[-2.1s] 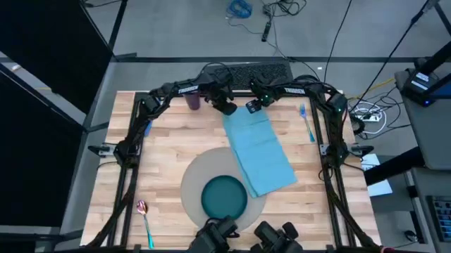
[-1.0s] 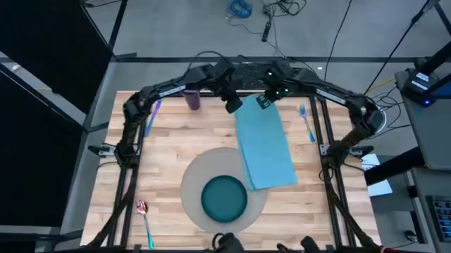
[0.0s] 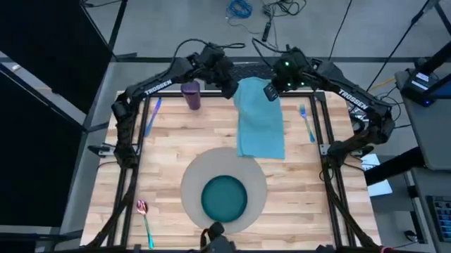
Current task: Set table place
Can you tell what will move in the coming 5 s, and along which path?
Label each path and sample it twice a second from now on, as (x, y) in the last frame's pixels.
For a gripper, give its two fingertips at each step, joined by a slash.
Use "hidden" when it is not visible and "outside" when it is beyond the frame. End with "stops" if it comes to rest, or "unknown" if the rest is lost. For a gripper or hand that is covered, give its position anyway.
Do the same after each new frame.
light blue cloth napkin: (259, 119) (260, 123) (261, 125) (261, 125) (262, 131) (264, 143) (266, 148) stops
round gray placemat: (223, 190) (223, 190) (223, 190) (223, 190) (223, 192) (220, 201) stops
teal plate: (224, 199) (224, 199) (224, 199) (224, 199) (224, 200) (220, 209) stops
left gripper: (237, 86)/(235, 88) (240, 100)/(234, 105) (241, 105)/(232, 110) (247, 126)/(240, 129) (248, 143)/(243, 145) (247, 159)/(243, 161) (248, 154)/(243, 158) (248, 136)/(242, 142) (250, 125)/(245, 131) (253, 120)/(250, 123) (256, 115)/(254, 116)
right gripper: (268, 82)/(271, 84) (266, 86)/(268, 89) (268, 88)/(271, 89) (269, 88)/(271, 89) (270, 90)/(272, 92) (272, 99)/(274, 101) (276, 107)/(278, 108) (281, 111)/(283, 113) (284, 113)/(287, 115) (286, 113)/(289, 115) (288, 112)/(291, 115)

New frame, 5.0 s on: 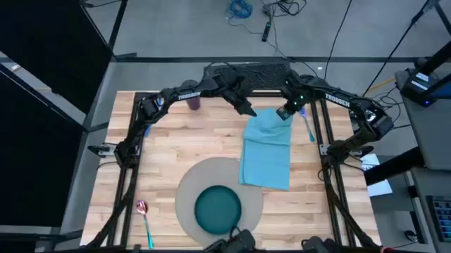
left gripper: (256, 115)/(254, 116) (258, 119)/(253, 124) (260, 124)/(252, 132) (254, 157)/(247, 167) (255, 169)/(248, 179) (252, 171)/(248, 182) (251, 173)/(248, 185) (250, 174)/(247, 186) (250, 174)/(247, 186) (250, 175)/(247, 184) (248, 176)/(247, 180)
right gripper: (288, 112)/(291, 115) (286, 106)/(292, 110) (285, 100)/(293, 105) (276, 125)/(284, 133) (280, 149)/(284, 160) (278, 160)/(282, 171) (277, 166)/(281, 178) (277, 167)/(280, 179) (276, 170)/(280, 181) (276, 174)/(279, 181) (276, 176)/(278, 180)

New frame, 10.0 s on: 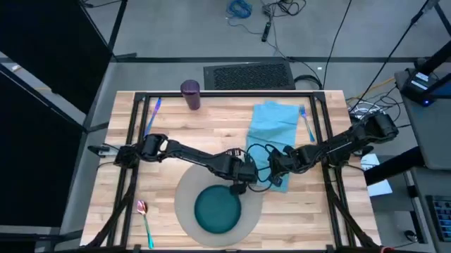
left gripper: (248, 173)/(247, 177) (250, 172)/(247, 182) (249, 175)/(246, 186) (248, 175)/(247, 181) (247, 172)/(247, 175) (248, 173)/(247, 176) (248, 171)/(247, 178) (246, 165)/(245, 178) (243, 161)/(243, 175) (242, 159)/(242, 171) (240, 158)/(242, 168)
right gripper: (277, 176)/(278, 180) (277, 176)/(278, 180) (277, 176)/(278, 180) (277, 176)/(278, 180) (277, 176)/(278, 180) (276, 176)/(279, 181) (276, 174)/(281, 183) (282, 172)/(288, 183) (285, 174)/(291, 185) (284, 178)/(288, 189) (282, 183)/(285, 193)

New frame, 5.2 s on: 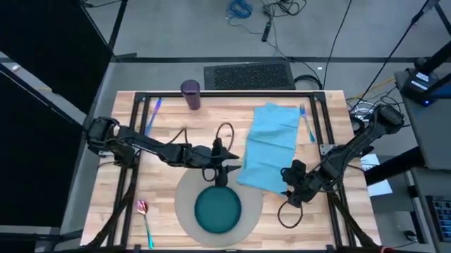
light blue cloth napkin: (270, 148) (270, 148) (270, 148) (270, 148) (270, 148) (270, 148) (271, 148) (272, 148) (274, 144) (270, 141) (257, 137)
left gripper: (240, 157)/(242, 167) (244, 168)/(245, 178) (244, 174)/(244, 184) (243, 176)/(242, 184) (242, 179)/(240, 185) (243, 180)/(242, 183) (243, 179)/(242, 182) (243, 179)/(242, 182) (247, 166)/(247, 169) (245, 152)/(245, 155) (232, 135)/(233, 137)
right gripper: (282, 185)/(283, 195) (280, 187)/(283, 197) (280, 188)/(283, 198) (280, 188)/(283, 198) (280, 188)/(283, 198) (280, 188)/(283, 198) (280, 192)/(281, 197) (278, 190)/(280, 193) (279, 179)/(281, 182) (278, 163)/(280, 166) (274, 139)/(276, 142)

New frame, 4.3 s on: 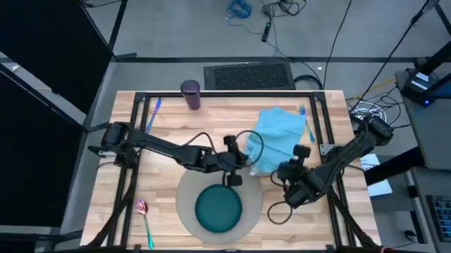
light blue cloth napkin: (275, 142) (262, 138) (249, 135) (240, 131) (242, 123) (243, 116) (243, 138) (242, 150) (244, 148) (246, 146) (247, 143)
left gripper: (249, 159)/(249, 162) (237, 142)/(237, 144) (225, 124)/(225, 127) (214, 110)/(215, 112) (219, 97)/(220, 100) (222, 92)/(223, 95) (223, 140)/(223, 143) (217, 135)/(217, 138) (219, 134)/(219, 137) (222, 133)/(221, 136) (224, 132)/(223, 135)
right gripper: (280, 172)/(281, 175) (276, 149)/(277, 152) (272, 125)/(273, 128) (268, 105)/(269, 108) (263, 91)/(264, 94) (259, 80)/(259, 83) (280, 118)/(280, 121) (272, 115)/(273, 118) (269, 115)/(270, 118) (265, 115)/(267, 118) (262, 115)/(264, 117)

